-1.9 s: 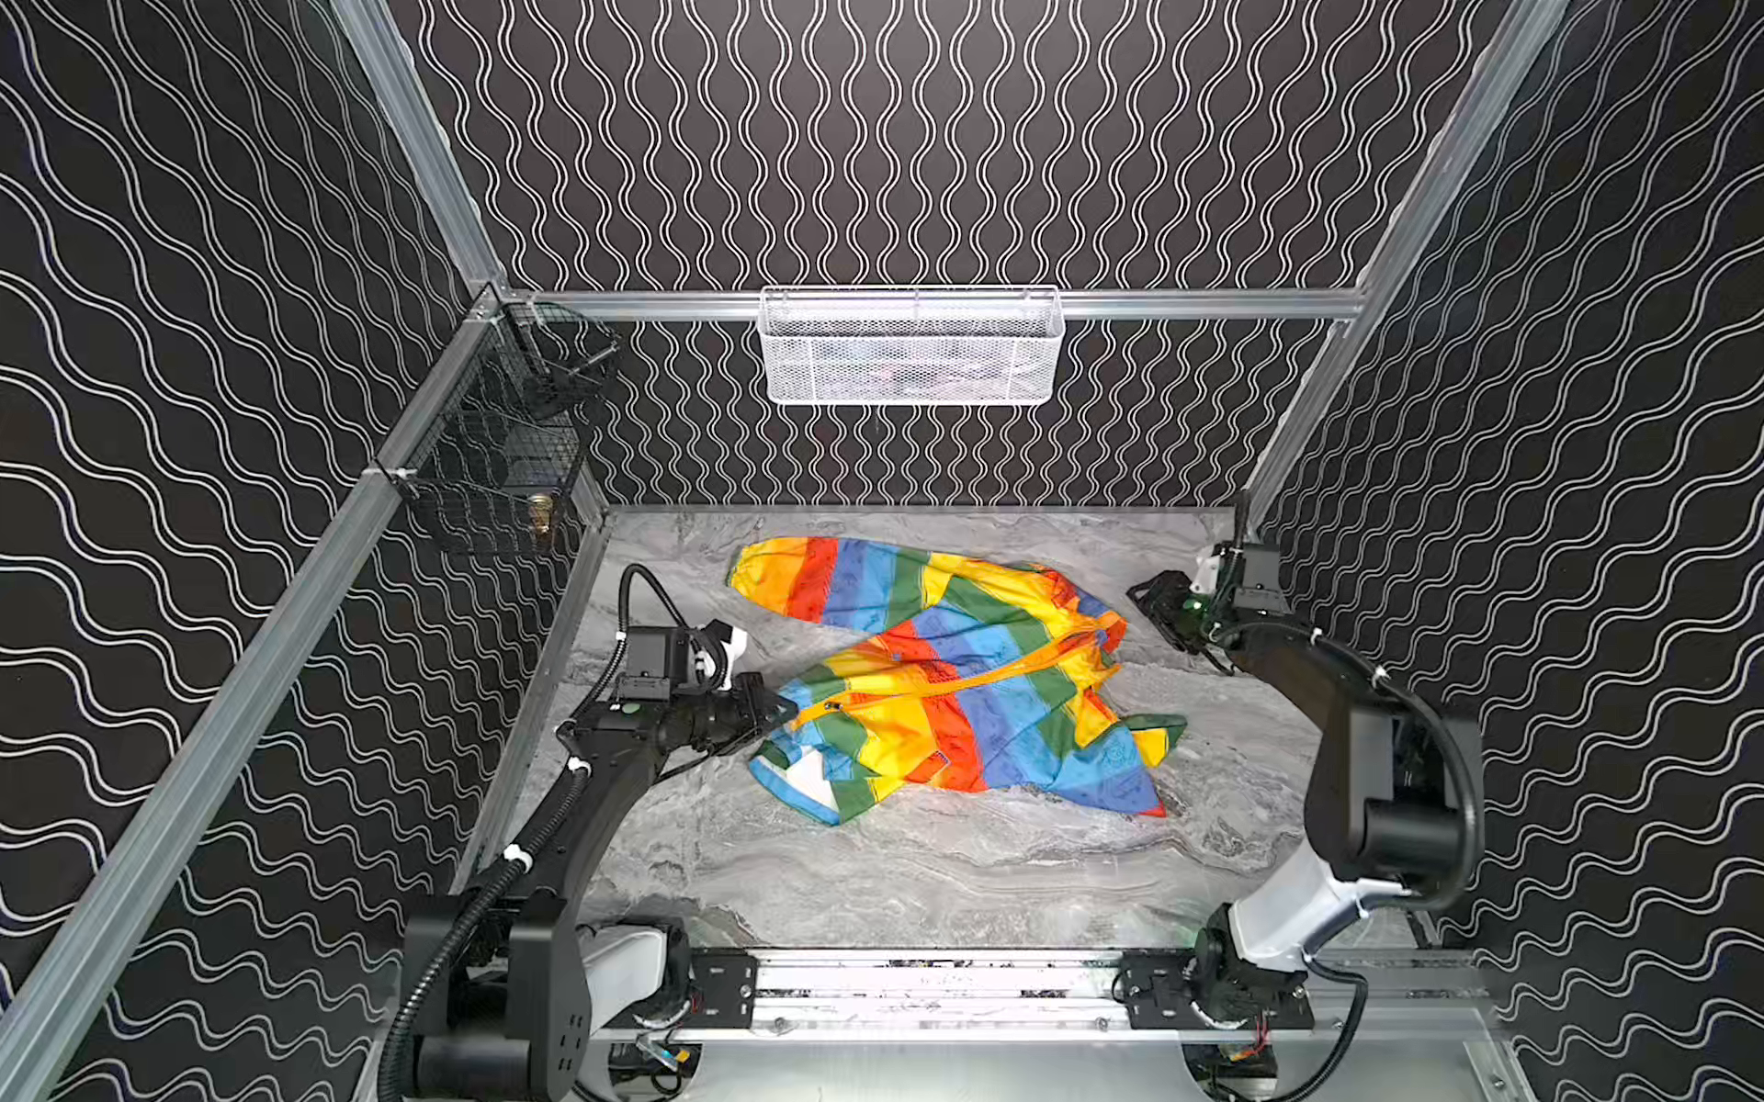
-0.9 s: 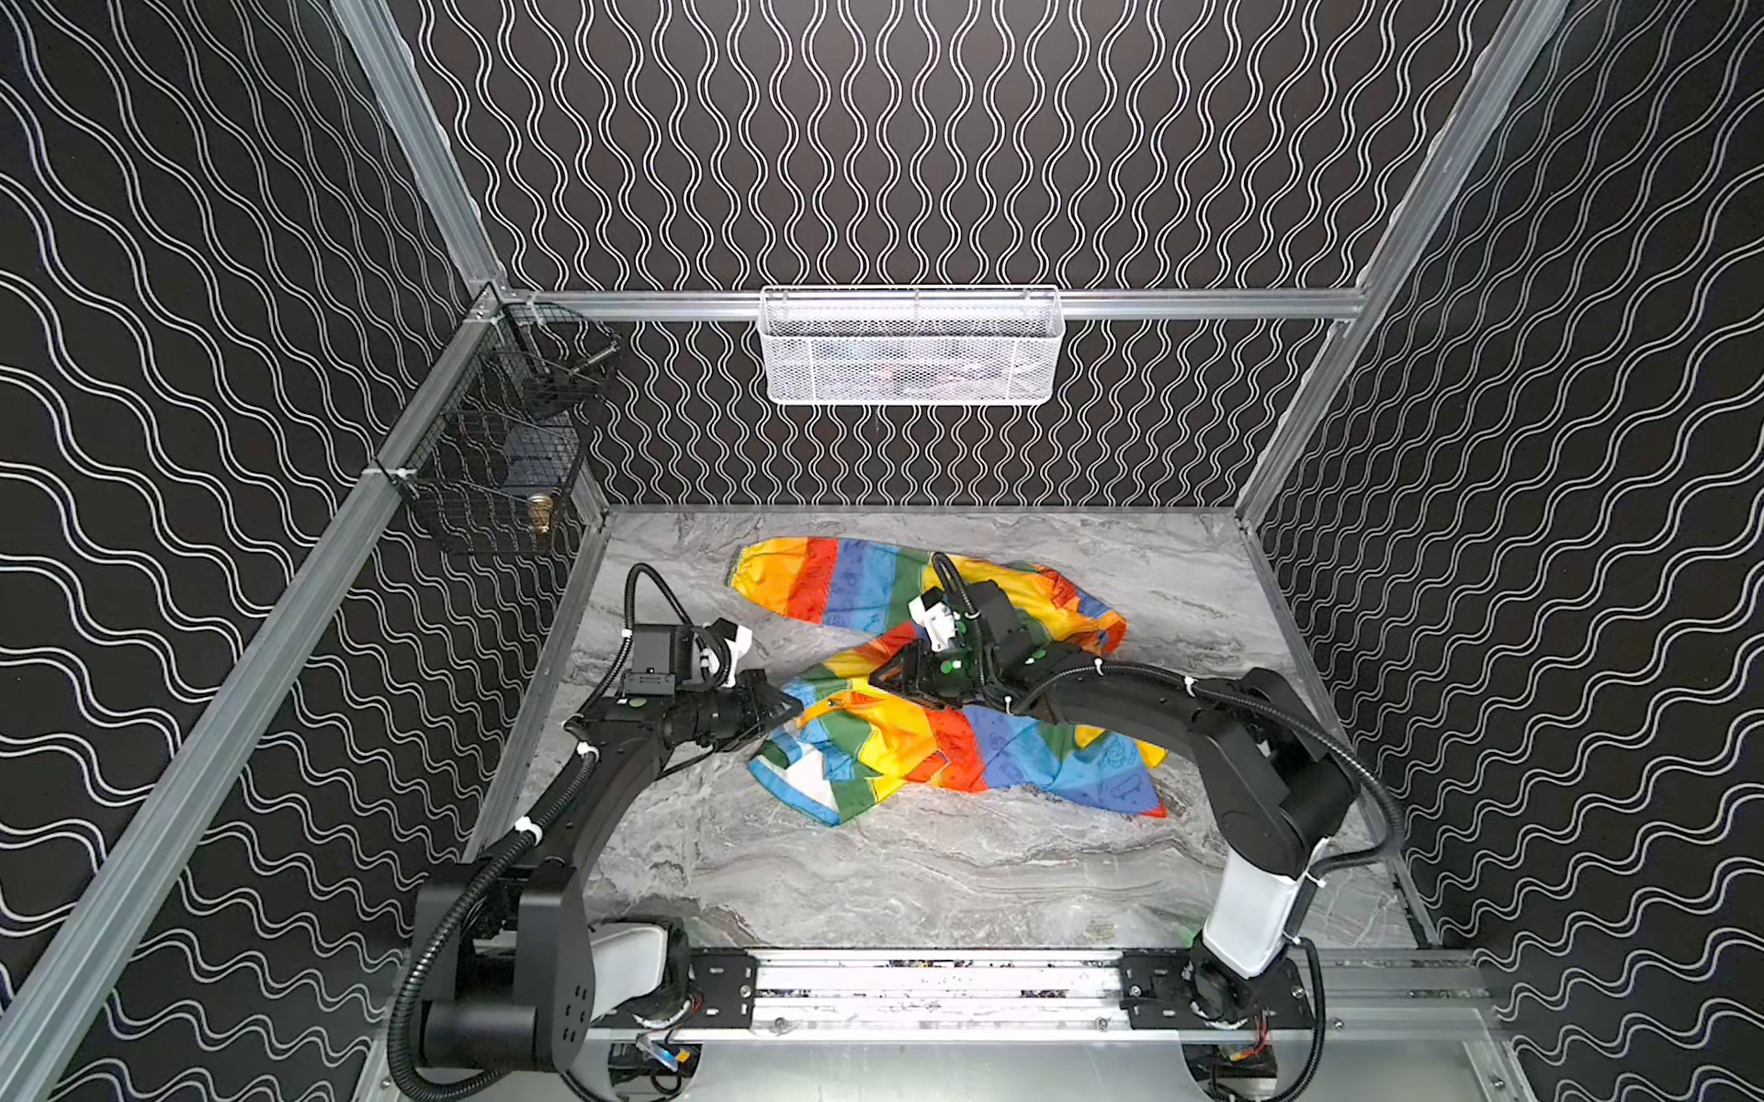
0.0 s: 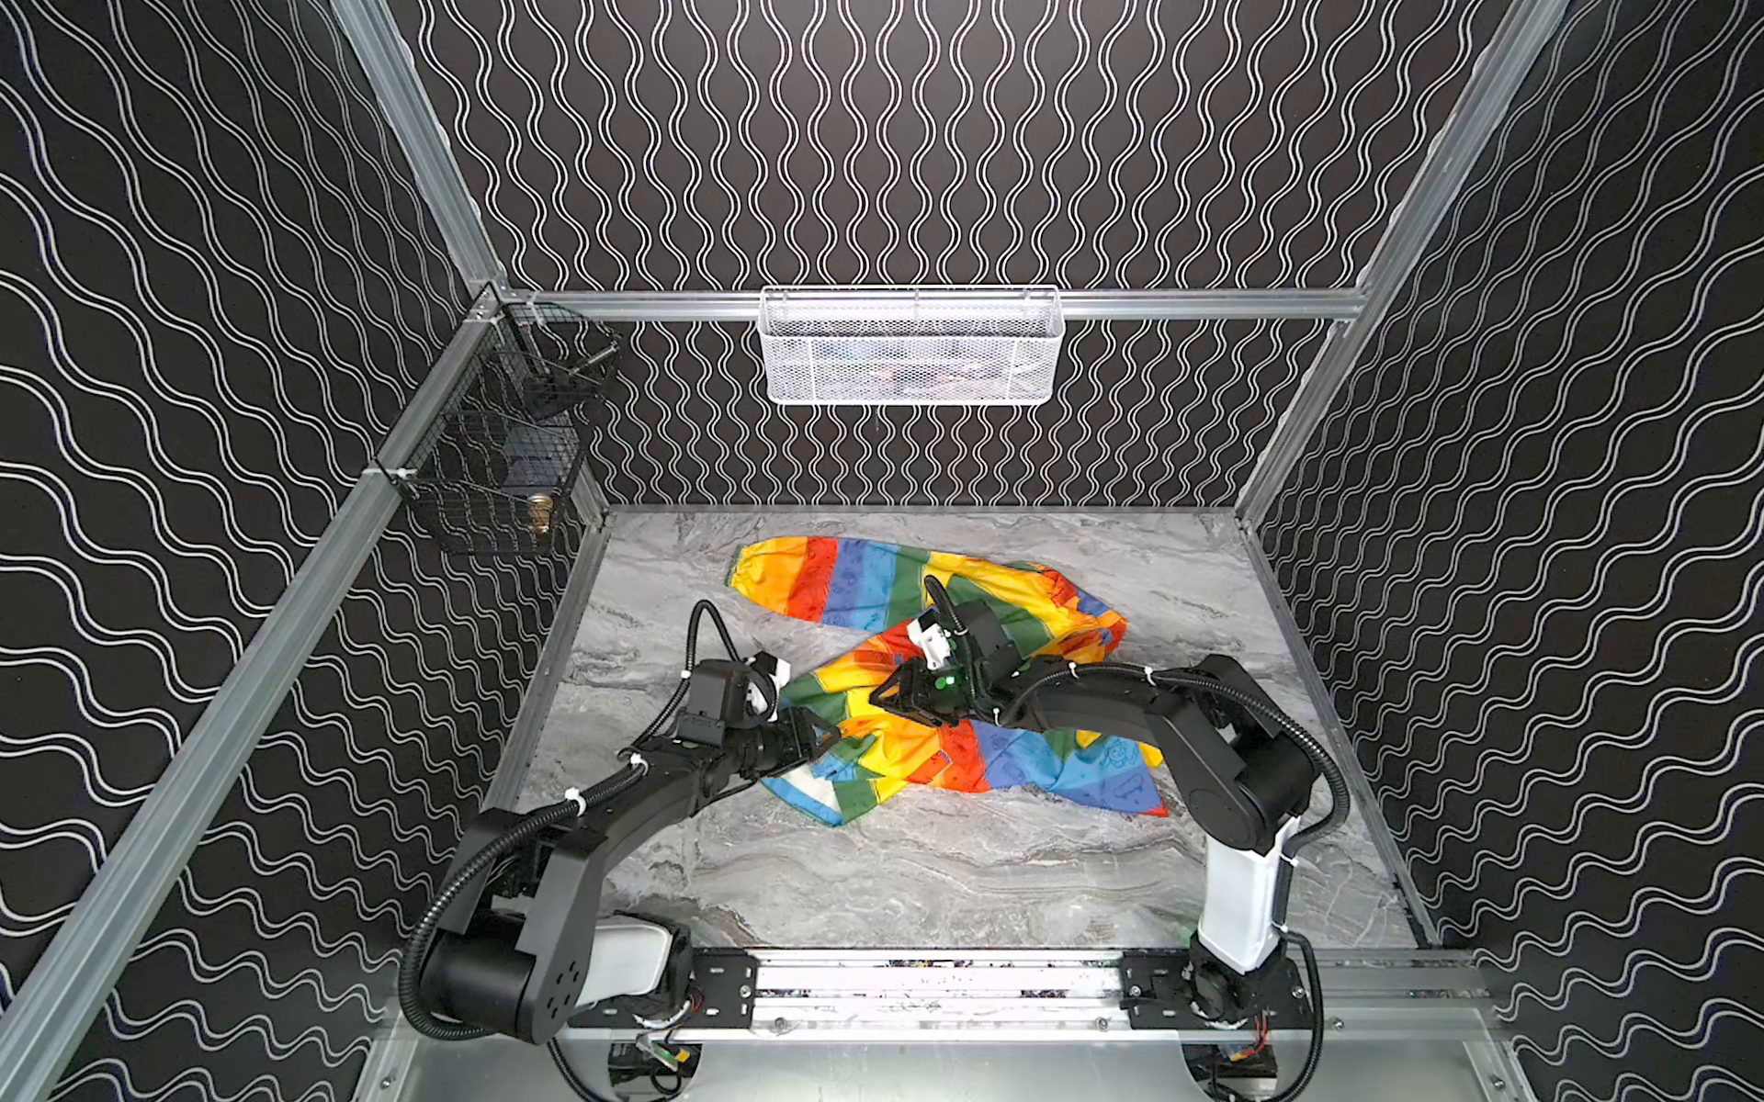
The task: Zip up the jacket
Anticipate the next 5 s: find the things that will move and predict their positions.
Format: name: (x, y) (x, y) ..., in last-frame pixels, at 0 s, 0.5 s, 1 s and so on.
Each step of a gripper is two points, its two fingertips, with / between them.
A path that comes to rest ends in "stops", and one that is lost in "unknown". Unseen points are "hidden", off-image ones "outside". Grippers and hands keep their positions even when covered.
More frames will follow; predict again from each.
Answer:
robot's left gripper: (822, 743)/(840, 735) (832, 735)/(835, 734) (845, 708)/(847, 708) (866, 690)/(867, 689) stops

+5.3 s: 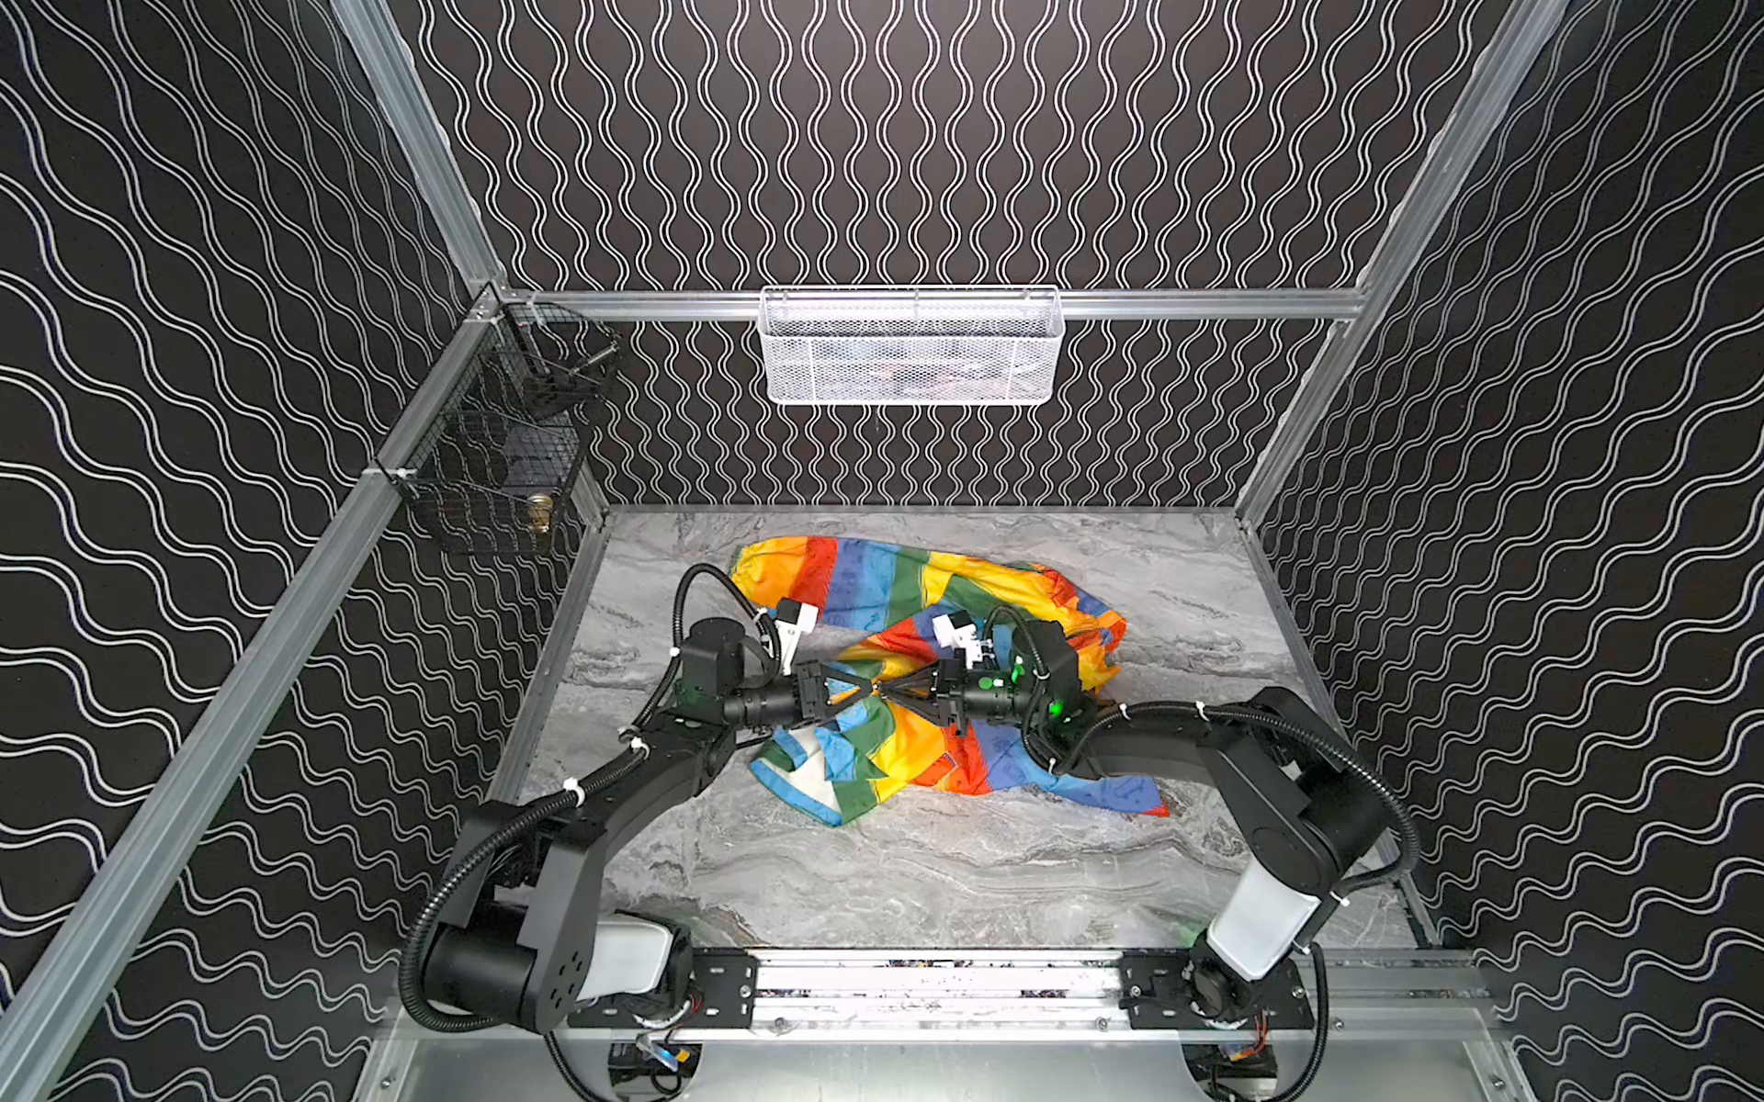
robot's left gripper: (870, 688)/(871, 688) (869, 688)/(870, 688) (867, 687)/(868, 686) (860, 682)/(861, 682) (839, 665)/(841, 664) stops
robot's right gripper: (882, 690)/(882, 691) (886, 686)/(886, 686) (892, 684)/(892, 684) (924, 674)/(924, 675) (1019, 641)/(1019, 641) (922, 672)/(936, 685) (893, 671)/(909, 690) (886, 668)/(899, 688) stops

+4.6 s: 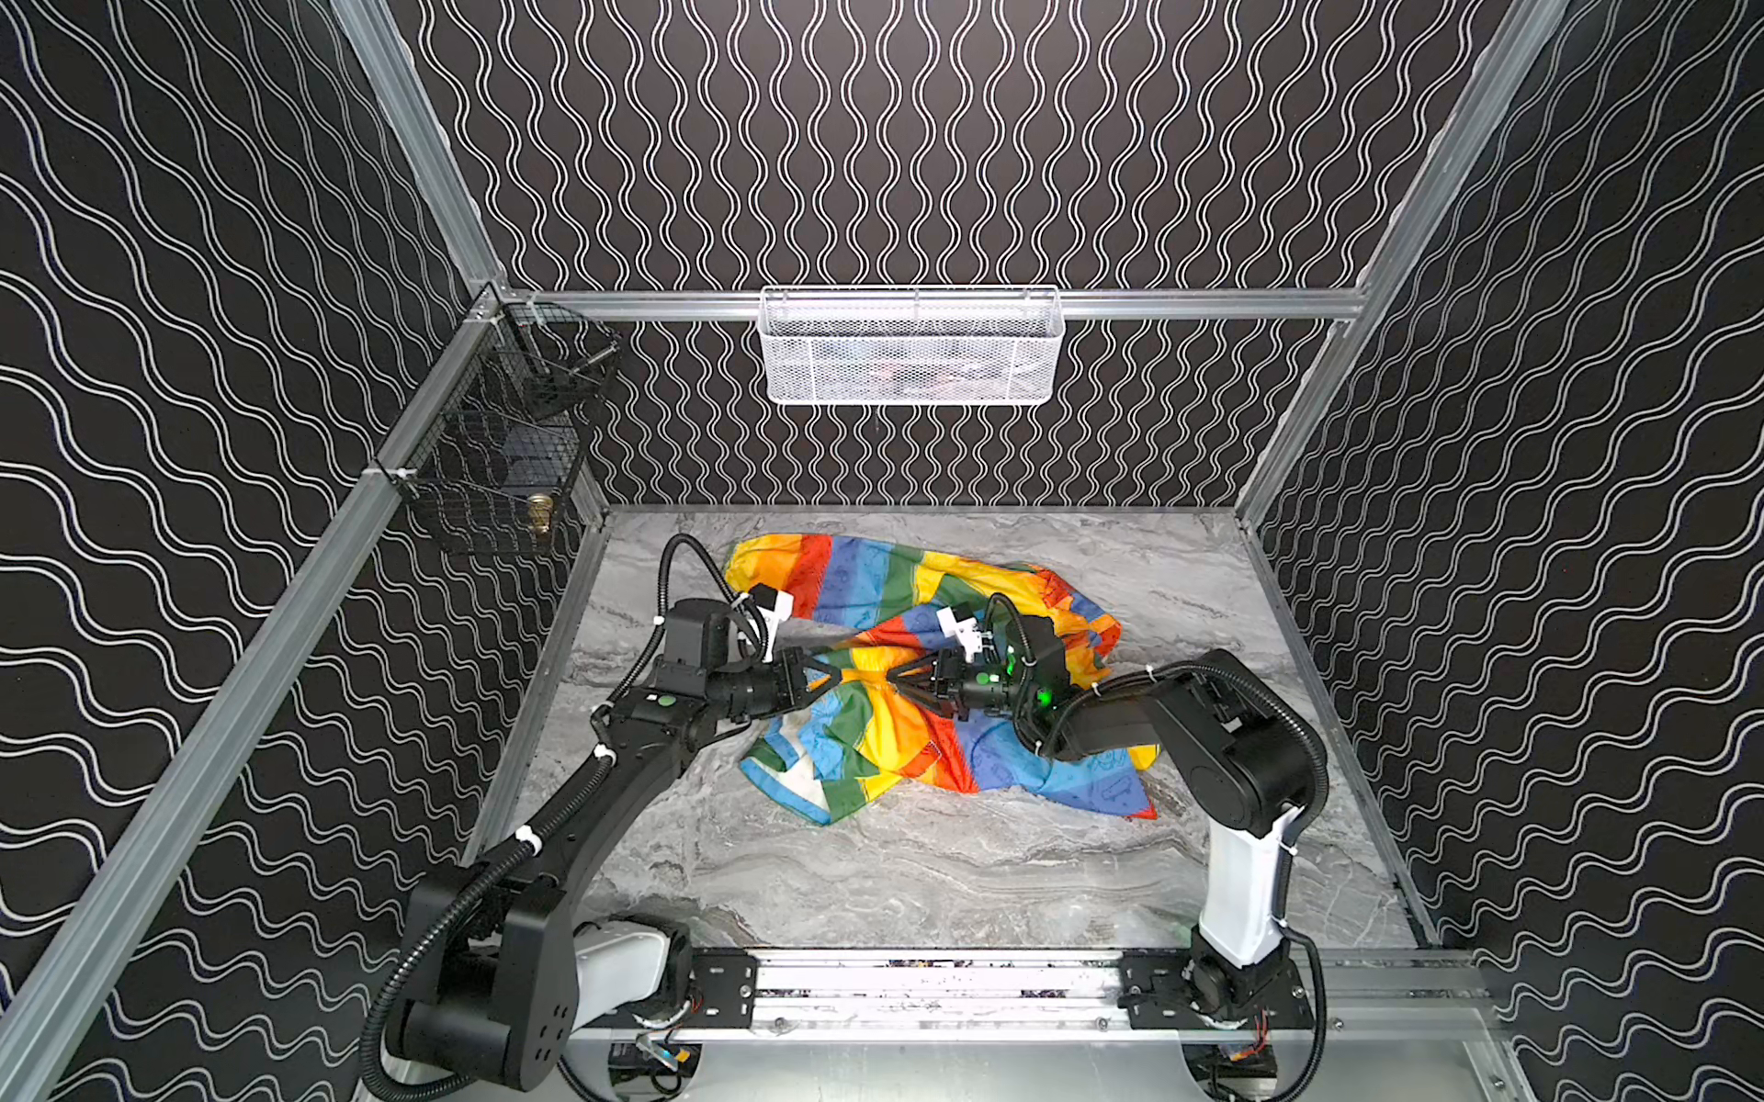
robot's left gripper: (839, 675)/(840, 675) (839, 675)/(840, 674) (840, 673)/(841, 673) (840, 672)/(841, 672) (839, 671)/(840, 671) (831, 667)/(832, 667) (812, 662)/(813, 661) (809, 664)/(811, 663) (804, 664)/(805, 663) (784, 657)/(795, 651) (710, 621)/(768, 596)
robot's right gripper: (888, 676)/(892, 686) (886, 679)/(890, 687) (882, 685)/(885, 691) (879, 687)/(880, 687) (900, 678)/(900, 678) (949, 670)/(949, 670) (1027, 652)/(1027, 652) (1073, 649)/(1073, 649) (1079, 645)/(1080, 645) (1094, 636)/(1094, 636) (1104, 564)/(1152, 600)

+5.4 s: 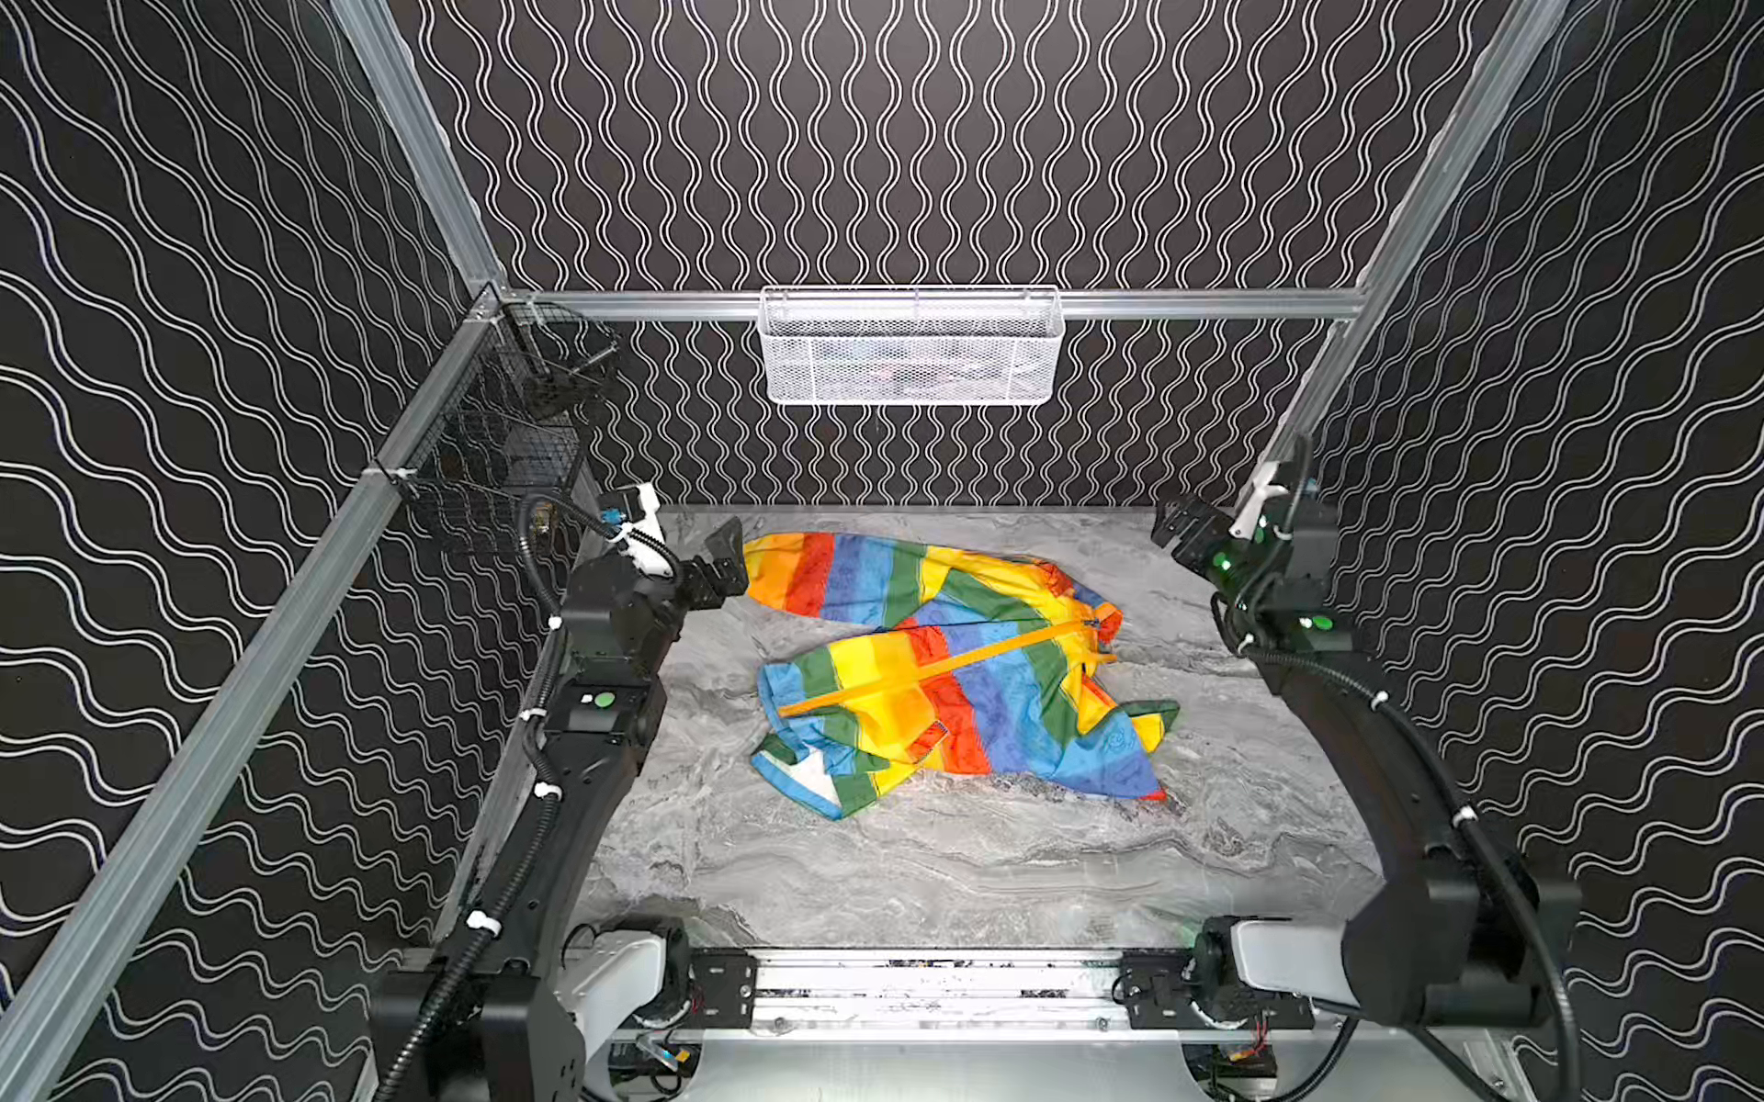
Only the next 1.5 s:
robot's left gripper: (666, 528)/(737, 521) (660, 645)/(728, 639) (668, 681)/(734, 678) (671, 664)/(736, 662)
robot's right gripper: (1168, 499)/(1219, 538) (1182, 630)/(1244, 664) (1161, 667)/(1227, 690) (1164, 652)/(1230, 675)

